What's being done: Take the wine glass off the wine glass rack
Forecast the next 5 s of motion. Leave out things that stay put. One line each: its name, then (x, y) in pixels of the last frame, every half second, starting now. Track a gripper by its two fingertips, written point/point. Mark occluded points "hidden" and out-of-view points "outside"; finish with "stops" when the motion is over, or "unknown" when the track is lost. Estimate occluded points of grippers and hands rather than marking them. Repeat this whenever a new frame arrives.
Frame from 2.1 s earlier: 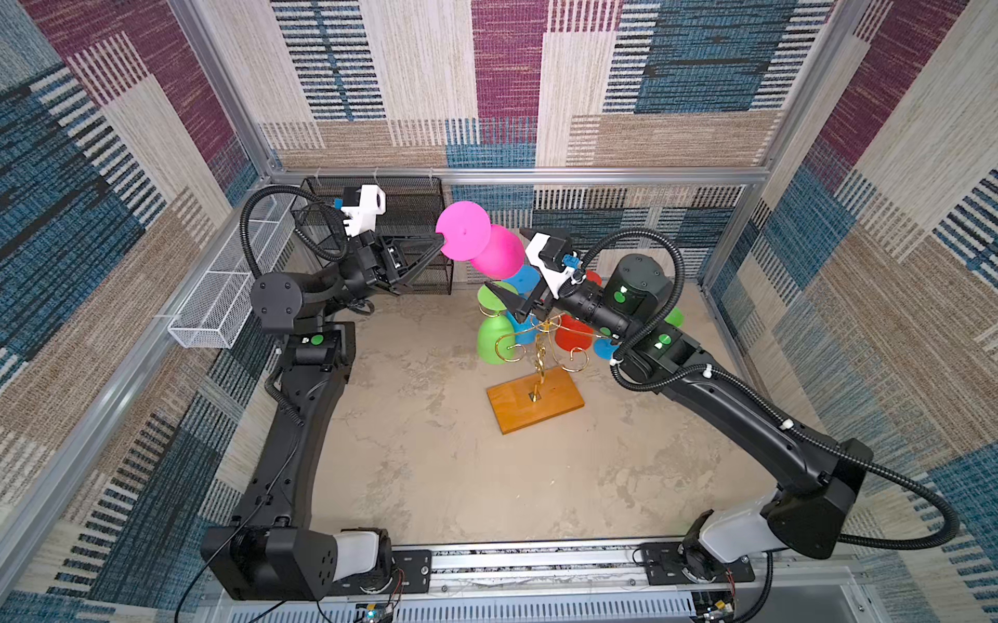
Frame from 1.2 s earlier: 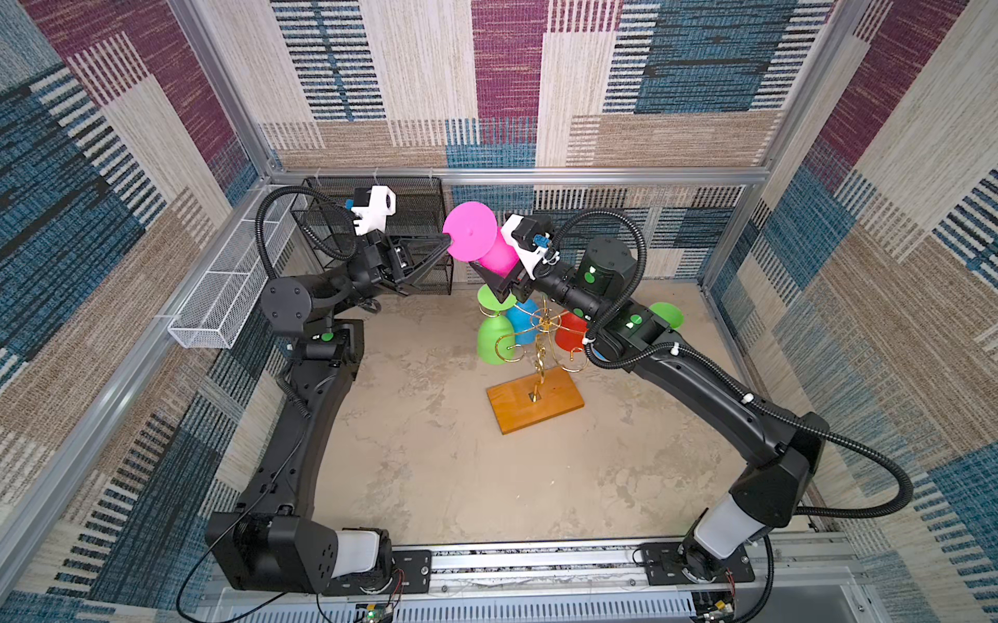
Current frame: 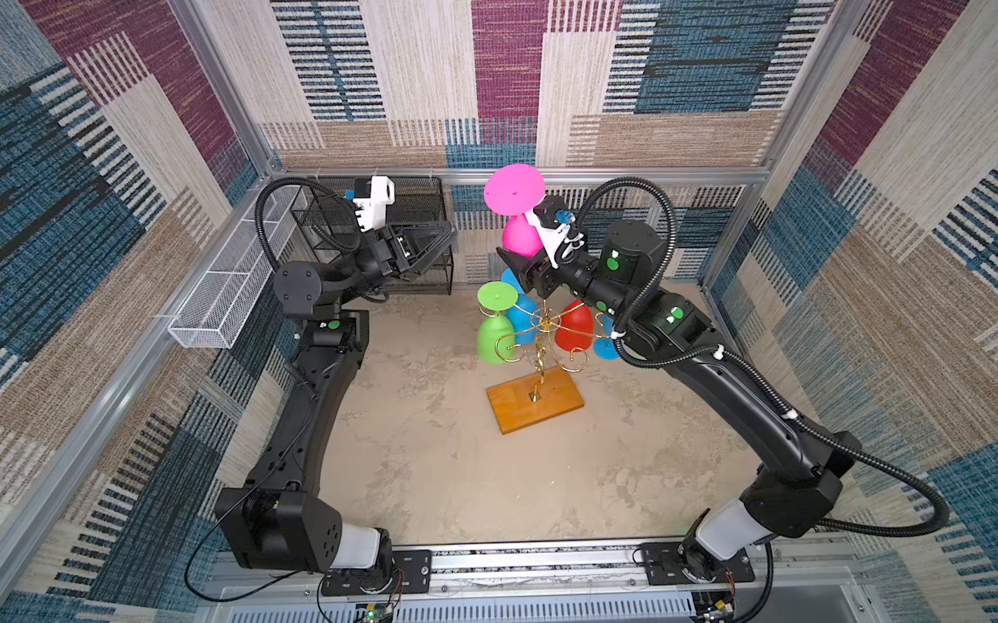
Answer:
pink wine glass: (519, 216) (519, 230) (519, 245) (515, 254) (511, 263) (507, 259) (503, 251) (500, 243) (538, 243) (586, 245) (635, 248)
robot's left gripper: (455, 231)/(451, 227) (464, 222)/(475, 234) (471, 221)/(485, 243) (474, 214)/(488, 238) (485, 229)/(490, 239) (483, 229)/(484, 231) (452, 219)/(453, 220) (445, 226)/(447, 227) (450, 235)/(452, 236) (453, 240)/(461, 245) (411, 236)/(428, 241)
robot's right gripper: (500, 249)/(531, 219) (519, 271)/(550, 247) (506, 287)/(533, 263) (496, 299)/(521, 275) (495, 305)/(519, 280) (499, 304)/(532, 271) (573, 275)/(609, 248) (559, 267)/(582, 254) (533, 246)/(545, 240) (543, 240)/(545, 239) (662, 248)/(664, 248)

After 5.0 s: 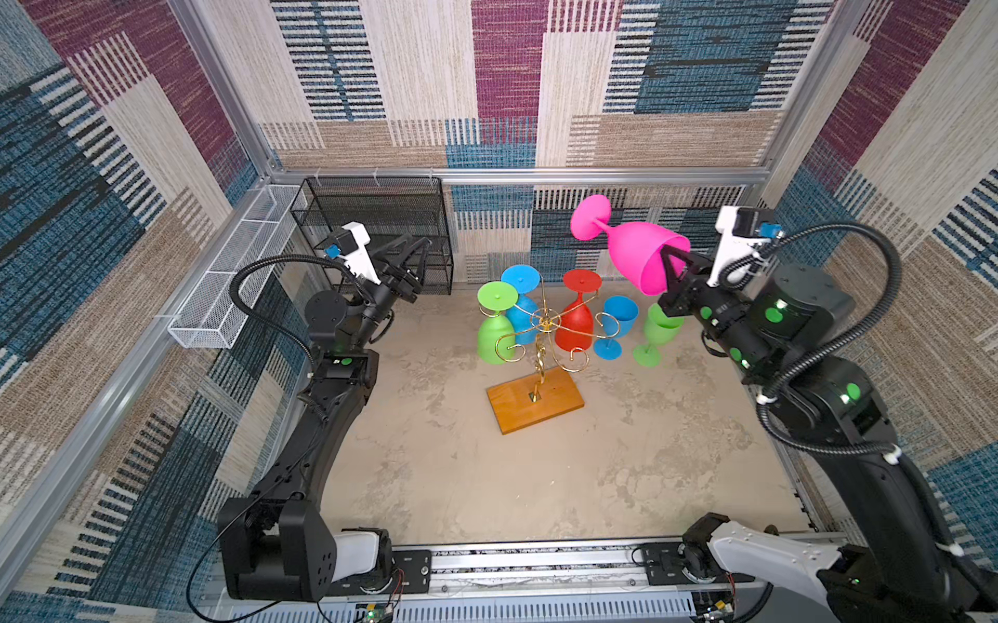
pink wine glass: (635, 248) (667, 332) (643, 374) (626, 378) (619, 372) (614, 370) stops
robot's left gripper: (411, 236)/(428, 241) (396, 234)/(416, 235) (383, 258)/(405, 255) (382, 271)/(404, 267) (385, 278)/(407, 274) (391, 287)/(411, 281) (414, 295)/(428, 289) (451, 287)/(461, 280) (473, 285)/(483, 277) (483, 291)/(491, 285) (484, 288)/(487, 286)
robot's right gripper: (662, 248)/(664, 248) (704, 338)/(707, 338) (668, 380)/(671, 380) (647, 374)/(649, 374) (640, 368)/(643, 368) (631, 354)/(647, 354) (627, 323)/(665, 326) (621, 321)/(661, 322) stops

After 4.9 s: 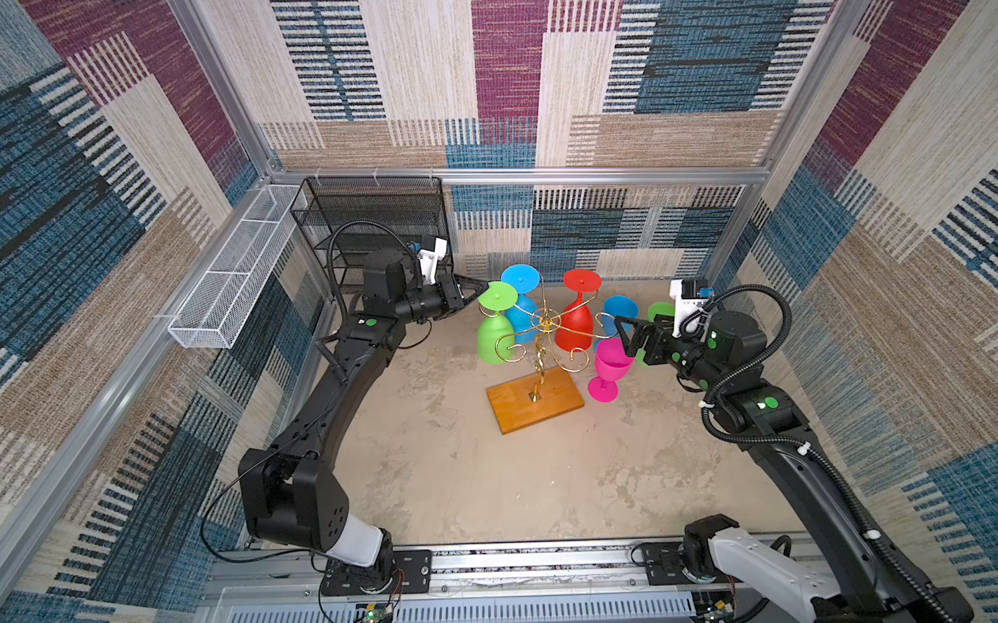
green wine glass: (496, 326) (498, 320) (490, 315) (485, 310) (486, 310) (493, 304) (495, 314) (498, 324) (483, 323) (448, 300) (442, 281)
robot's left gripper: (483, 289)/(488, 285) (485, 287)/(486, 286) (483, 285)/(484, 284) (472, 280)/(473, 279) (469, 281)/(470, 280) (479, 272)/(479, 272) (490, 279)/(490, 279) (490, 291)/(490, 291) (463, 297)/(464, 297) (413, 280)/(413, 280) (401, 250)/(401, 249)
robot's right gripper: (616, 320)/(654, 318) (616, 320)/(654, 319) (616, 320)/(654, 318) (615, 321)/(652, 318) (615, 321)/(652, 319) (615, 320)/(652, 317) (615, 319)/(651, 317) (616, 320)/(653, 317) (618, 321)/(655, 318) (588, 345)/(622, 323) (536, 347)/(572, 308)

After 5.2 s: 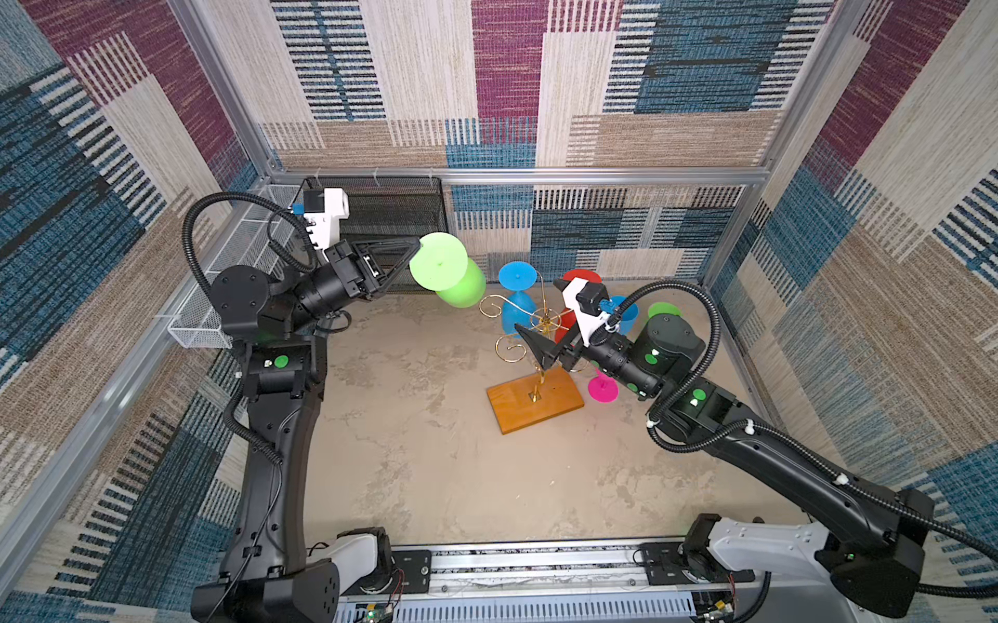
green wine glass: (451, 273) (488, 274) (496, 273) (497, 269) (500, 266) (516, 260) (526, 260) (516, 271) stops
robot's left gripper: (419, 243)/(419, 243) (456, 240)/(456, 240) (464, 239)/(464, 238) (465, 235)/(465, 235) (464, 234)/(460, 229) (443, 225)/(445, 227) (453, 238)/(467, 255) (464, 239)/(478, 260) (475, 239)/(485, 256) (479, 244)/(480, 246) (459, 242)/(460, 243)
robot's right gripper: (516, 325)/(553, 283) (488, 309)/(523, 261) (479, 295)/(513, 253) (485, 290)/(512, 257) (487, 286)/(515, 255) (514, 274)/(544, 250) (517, 293)/(545, 270) (505, 300)/(531, 278) (500, 304)/(525, 282) (501, 303)/(527, 281) (547, 295)/(581, 266)

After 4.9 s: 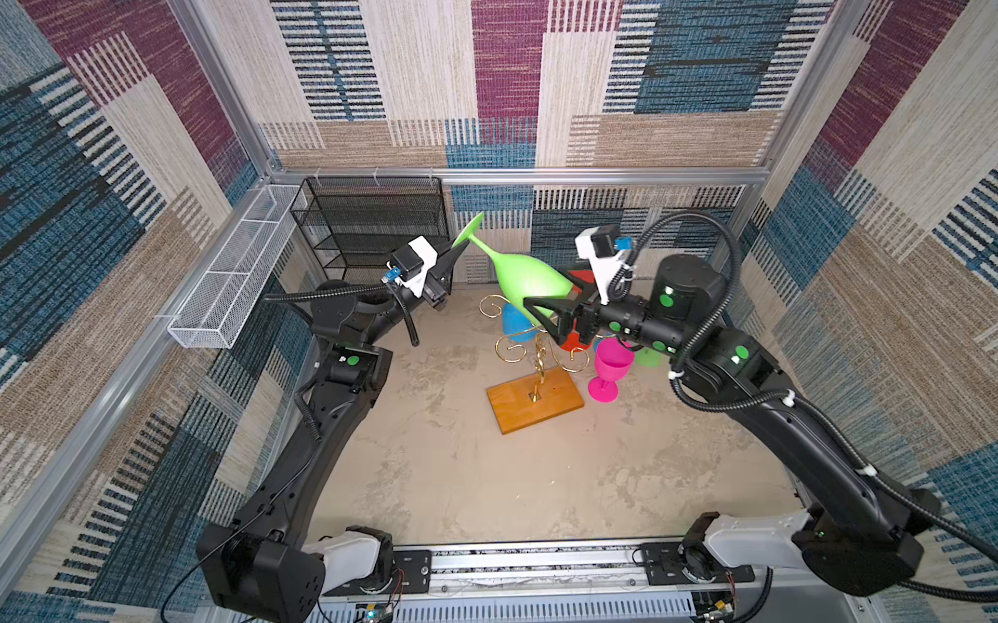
green wine glass: (521, 273) (501, 273) (498, 275) (499, 280) (505, 282) (469, 371) (515, 415) (564, 448) (596, 452) (595, 442) (591, 440)
robot's left gripper: (465, 238)/(466, 240) (449, 255)/(450, 256) (449, 256)/(450, 256) (450, 262)/(454, 264) (390, 270)/(425, 278) (341, 294)/(373, 286) (341, 301)/(371, 292) (343, 303)/(371, 294) stops
robot's right gripper: (526, 299)/(559, 269) (572, 293)/(594, 277) (535, 288)/(552, 277) (533, 281)/(535, 280) (540, 283)/(541, 282) (504, 357)/(505, 356) (542, 425)/(543, 423) (596, 453)/(598, 452) (622, 451)/(625, 451) (624, 438)/(627, 438) (607, 436)/(626, 434)

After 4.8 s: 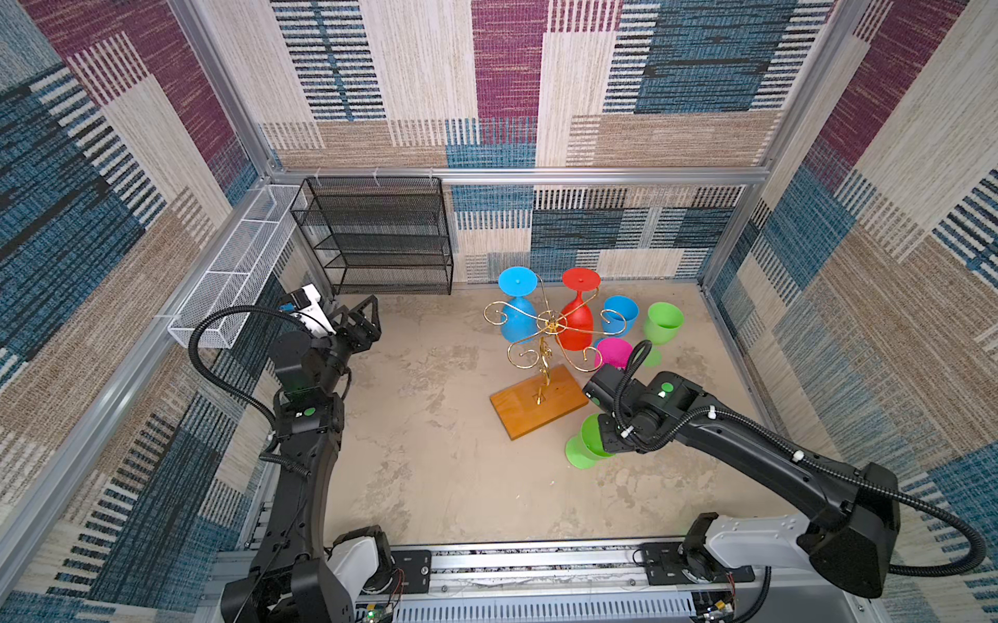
robot's left gripper: (346, 308)/(374, 298) (347, 310)/(374, 300) (405, 287)/(419, 278) (465, 267)/(480, 259) (495, 272)/(511, 265) (501, 273)/(511, 268) (504, 275)/(513, 271) (506, 270)/(511, 268) (503, 281)/(514, 277) (506, 279)/(511, 277) (510, 271)/(511, 271)
robot's right gripper: (616, 439)/(624, 438) (600, 417)/(629, 415) (601, 382)/(630, 376) (569, 329)/(611, 314) (563, 312)/(605, 295) (561, 313)/(603, 295) (561, 313)/(603, 295) (562, 315)/(604, 297) (566, 315)/(608, 297) stops

